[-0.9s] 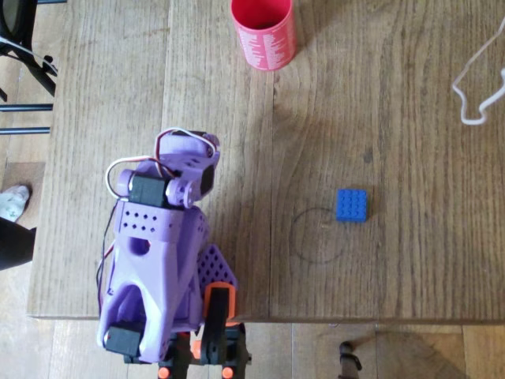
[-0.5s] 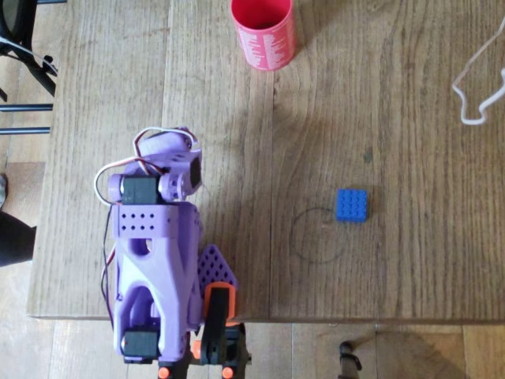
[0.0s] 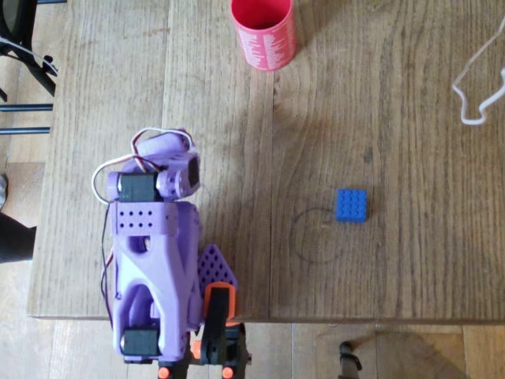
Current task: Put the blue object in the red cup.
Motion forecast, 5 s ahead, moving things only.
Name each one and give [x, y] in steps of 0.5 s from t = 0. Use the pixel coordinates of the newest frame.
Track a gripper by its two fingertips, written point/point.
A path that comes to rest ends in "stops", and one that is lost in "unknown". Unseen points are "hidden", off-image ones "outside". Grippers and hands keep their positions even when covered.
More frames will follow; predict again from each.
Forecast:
blue studded block: [352, 205] [352, 205] [352, 205] [352, 205] [352, 205] [352, 205] [352, 205] [352, 205] [348, 205] [307, 132] [256, 42]
purple gripper: [171, 181]/[174, 175] [194, 142]/[197, 137] [268, 145]/[273, 141] [323, 156]/[329, 152] [330, 186]/[351, 178] [332, 195]/[365, 188] [326, 206]/[405, 184] [324, 214]/[397, 199] [331, 215]/[370, 202] [295, 145]/[318, 129] [248, 57]/[262, 37]

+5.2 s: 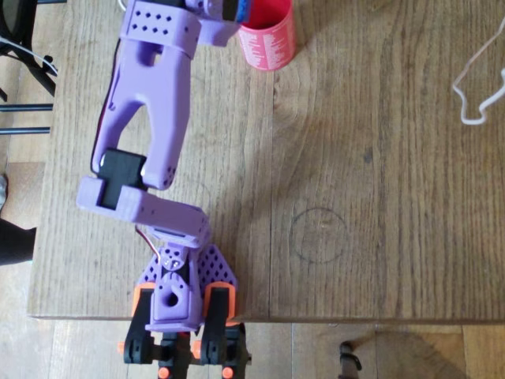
blue studded block: [236, 6] [252, 5] [269, 4] hidden hidden hidden [272, 39] stops
purple gripper: [229, 22]/[239, 0] [245, 21]/[256, 0] [260, 20]/[273, 0] [266, 22]/[281, 0] [266, 26]/[285, 0] [264, 27]/[286, 0] [243, 12]/[258, 0] [204, 25]/[208, 21] [161, 64]/[156, 56] [174, 145]/[175, 141] [178, 167]/[181, 163]

